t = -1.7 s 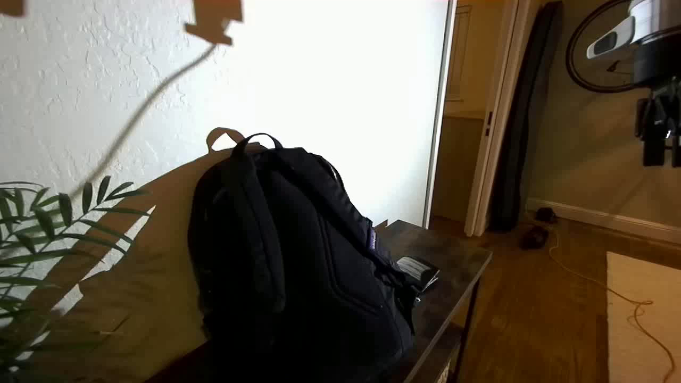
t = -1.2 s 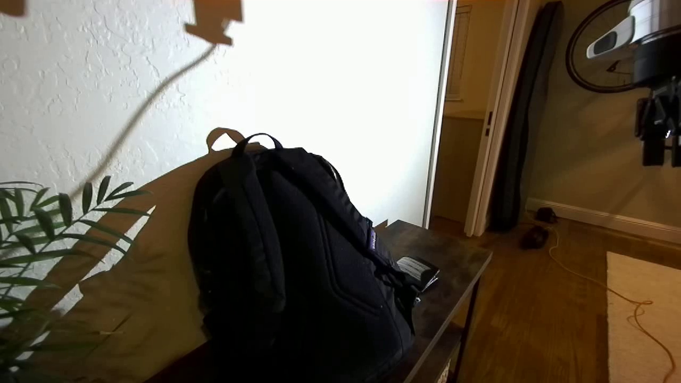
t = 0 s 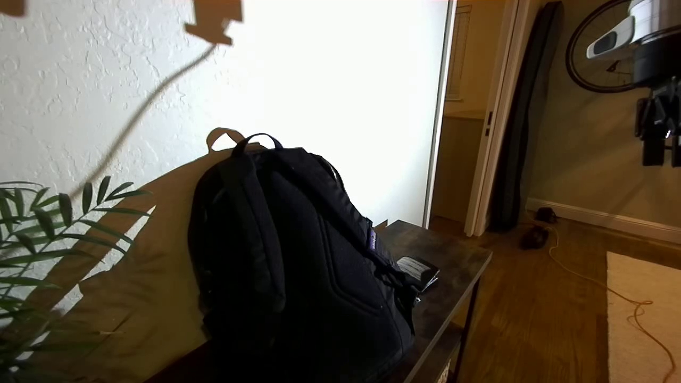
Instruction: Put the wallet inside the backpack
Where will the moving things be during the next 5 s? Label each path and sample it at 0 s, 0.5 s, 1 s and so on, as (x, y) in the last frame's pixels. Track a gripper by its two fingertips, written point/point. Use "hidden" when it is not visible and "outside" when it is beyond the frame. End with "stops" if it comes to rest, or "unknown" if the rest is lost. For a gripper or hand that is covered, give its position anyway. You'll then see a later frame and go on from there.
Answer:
gripper: (652, 165)/outside (652, 165)/outside (652, 165)/outside (652, 165)/outside (634, 174)/(660, 179) (573, 193)/(582, 206) (559, 194)/(564, 207) (536, 198)/(534, 213) (493, 208)/(481, 224) (483, 213)/(470, 229) (480, 215)/(466, 231)

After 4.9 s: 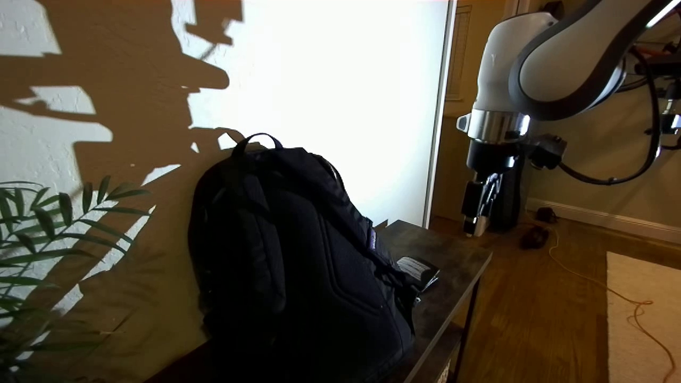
gripper: (481, 215)/(468, 231) (466, 217)/(451, 233) (451, 222)/(434, 234) (440, 230)/(423, 243) (439, 231)/(422, 244) (429, 238)/(412, 252) (422, 241)/(404, 255) (419, 250)/(402, 264) (418, 253)/(401, 267) (421, 256)/(404, 270) (425, 261)/(409, 275)

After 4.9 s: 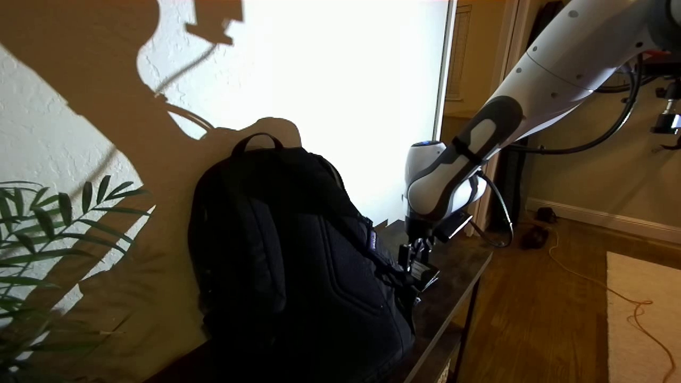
gripper: (425, 260)/(408, 275) (428, 267)/(412, 282) (426, 268)/(413, 281) (419, 275)/(414, 281) (418, 276)/(415, 279) (416, 250)/(405, 260) (423, 235)/(407, 249) (431, 238)/(411, 252) (432, 250)/(413, 265) (429, 255)/(411, 270) (421, 246)/(402, 261)

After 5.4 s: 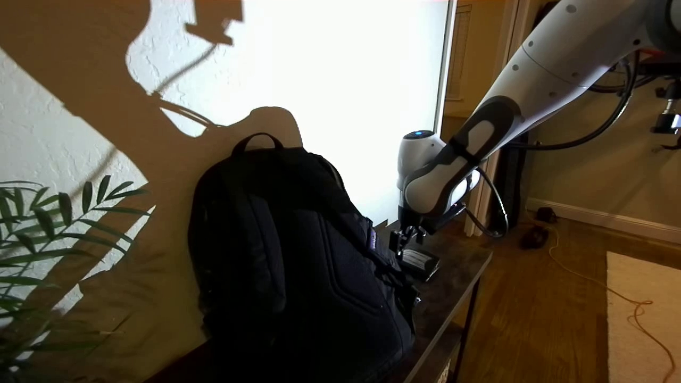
black wallet with cards: (417, 265) (417, 265) (417, 265) (417, 265) (417, 265) (417, 265) (416, 265) (414, 265) (412, 264) (407, 262) (397, 257)
gripper: (419, 243)/(400, 258) (425, 247)/(407, 261) (429, 245)/(411, 258) (430, 249)/(411, 262) (433, 253)/(415, 264) (436, 255)/(418, 264) (436, 261)/(419, 270) (431, 263)/(422, 268) (426, 261)/(424, 262) (420, 259)/(418, 260) (408, 253)/(407, 253)

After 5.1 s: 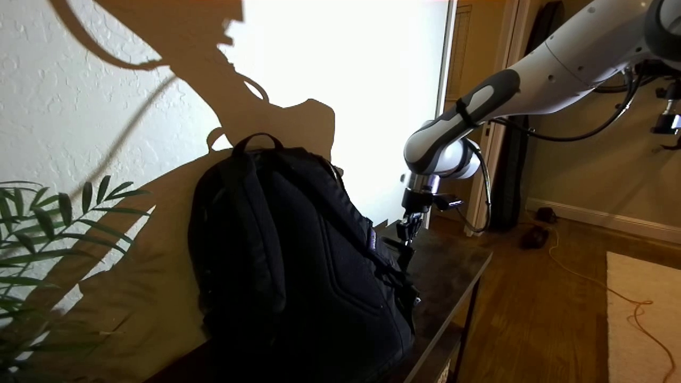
black wallet with cards: (395, 255) (389, 261) (390, 267) stops
gripper: (405, 251)/(404, 252) (398, 262)/(398, 262) (401, 271)/(400, 272) (408, 275)/(408, 277) (410, 263)/(410, 274) (411, 251)/(411, 268) (414, 249)/(420, 265) (412, 249)/(425, 266) (402, 248)/(416, 266) (392, 251)/(408, 269) (389, 260)/(407, 278)

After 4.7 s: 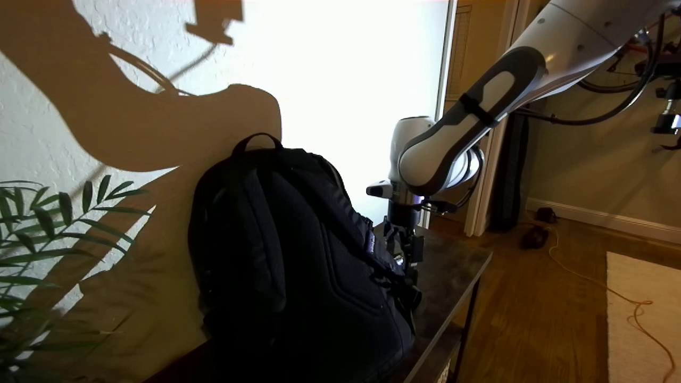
black wallet with cards: (392, 269) (392, 269) (394, 269) (398, 267) (403, 266) (404, 254) (400, 235) (397, 215) (392, 191) (391, 174) (388, 155)
gripper: (391, 254)/(407, 272) (389, 262)/(406, 280) (393, 270)/(402, 279) (399, 271)/(402, 275) (408, 265)/(410, 269) (417, 253)/(417, 256) (410, 237)/(409, 240) (406, 212)/(405, 215) (401, 188)/(400, 191) (400, 171)/(399, 174) (398, 153)/(396, 156)

